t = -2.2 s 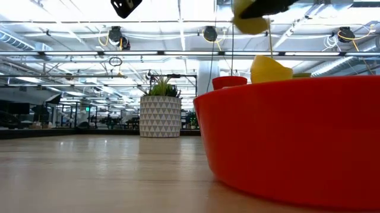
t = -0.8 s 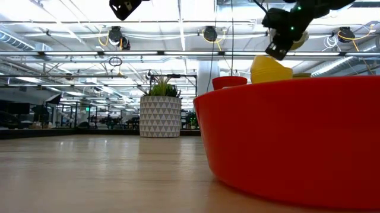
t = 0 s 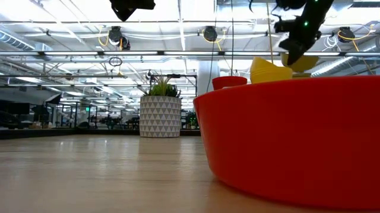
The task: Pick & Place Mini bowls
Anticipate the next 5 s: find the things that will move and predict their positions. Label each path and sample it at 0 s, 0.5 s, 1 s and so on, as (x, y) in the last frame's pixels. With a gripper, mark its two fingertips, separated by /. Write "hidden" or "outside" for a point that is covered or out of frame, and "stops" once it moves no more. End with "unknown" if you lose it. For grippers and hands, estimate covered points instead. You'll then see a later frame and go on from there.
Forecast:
olive green mini bowl: (300, 63) (298, 66) (297, 69) (296, 73) stops
red mini bowl: (306, 141) (306, 141) (306, 141) (306, 141) (306, 141) (306, 141) (306, 141) (306, 141) (306, 141) (278, 134) (228, 127)
robot's left gripper: (155, 5)/outside (155, 5)/outside (155, 5)/outside (155, 5)/outside (156, 4)/outside (149, 13)/(145, 0) (153, 19)/(148, 5) (176, 37)/(153, 24) (227, 70)/(190, 63) (228, 112)/(204, 115) (188, 139)/(187, 139)
robot's right gripper: (289, 63)/(289, 62) (285, 75)/(285, 75) (282, 76)/(284, 75) (280, 67)/(283, 64) (266, 41)/(269, 45) (272, 9)/(265, 21) outside/(276, 9) outside/(274, 1) stops

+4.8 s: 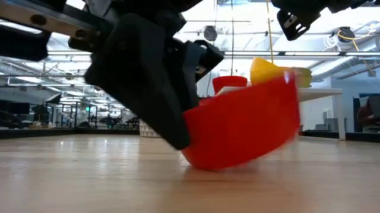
red mini bowl: (237, 123) (213, 133) (206, 132) (199, 131) (193, 130) (194, 131) (194, 131) (194, 131) (194, 131) (196, 131) (198, 116)
robot's left gripper: (190, 140)/(179, 143) (179, 132)/(179, 132) (185, 124)/(185, 124) (190, 123)/(189, 124) (189, 108)/(186, 114) (173, 39)/(171, 37) outside outside outside outside outside
robot's right gripper: outside/(275, 1) outside/(271, 6) (251, 46)/(247, 50) (246, 57)/(243, 60) (248, 60)/(245, 63) (233, 77)/(232, 79) (203, 109)/(203, 108) (197, 118)/(198, 117) (198, 120)/(199, 118) (199, 127)/(200, 126) (198, 125)/(198, 125)

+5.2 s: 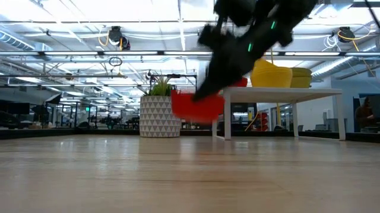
red mini bowl: (198, 106) (222, 27) (227, 56) (229, 70) (229, 74) (229, 78) (229, 81) stops
robot's right gripper: (195, 102)/(195, 102) (216, 18)/(216, 18) (219, 48)/(219, 48) (219, 66)/(219, 66) (222, 72)/(222, 72) (220, 72)/(220, 72) (220, 63)/(223, 63) (235, 53)/(238, 54) (241, 59)/(244, 61) (251, 53)/(256, 53) (254, 66)/(259, 65)

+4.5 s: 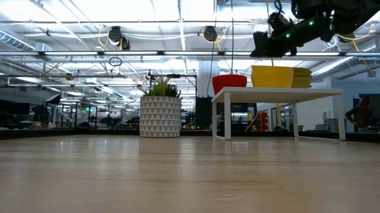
robot's left gripper: outside outside outside outside outside (88, 4)/outside (88, 8)/outside (92, 23)/(75, 4) (112, 60)/(104, 48) (109, 55)/(101, 43) (102, 44)/(92, 32)
robot's right gripper: (251, 53)/(256, 53) (254, 66)/(259, 65) (254, 42)/(258, 44) (263, 34)/(265, 37) (265, 47)/(267, 51) (273, 47)/(273, 52) (273, 50)/(273, 56) (273, 63)/(274, 67) (275, 73)/(277, 76) stops

